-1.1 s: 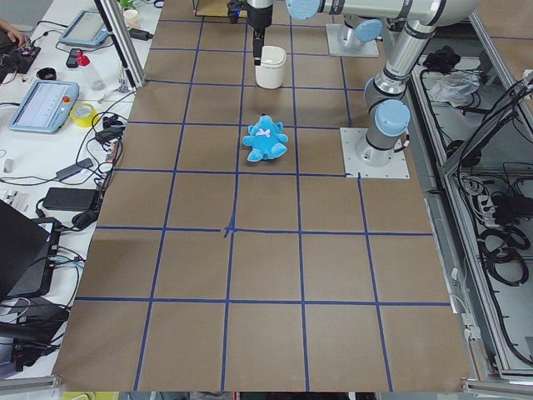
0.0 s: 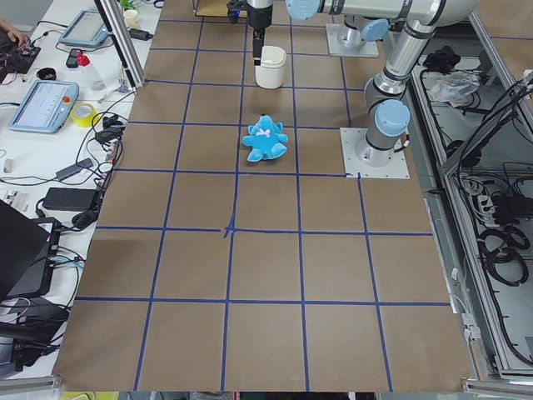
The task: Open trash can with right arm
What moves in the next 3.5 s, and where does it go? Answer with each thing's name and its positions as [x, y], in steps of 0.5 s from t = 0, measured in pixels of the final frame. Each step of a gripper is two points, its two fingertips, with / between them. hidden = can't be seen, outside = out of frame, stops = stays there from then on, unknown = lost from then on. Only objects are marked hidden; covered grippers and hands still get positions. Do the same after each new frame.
right gripper: [262, 39]/[262, 38] [268, 45]/[268, 44] [274, 52]/[274, 50] [274, 53]/[274, 51] [273, 54]/[273, 53] [270, 51]/[270, 49] [263, 42]/[263, 40] [260, 39]/[260, 38]

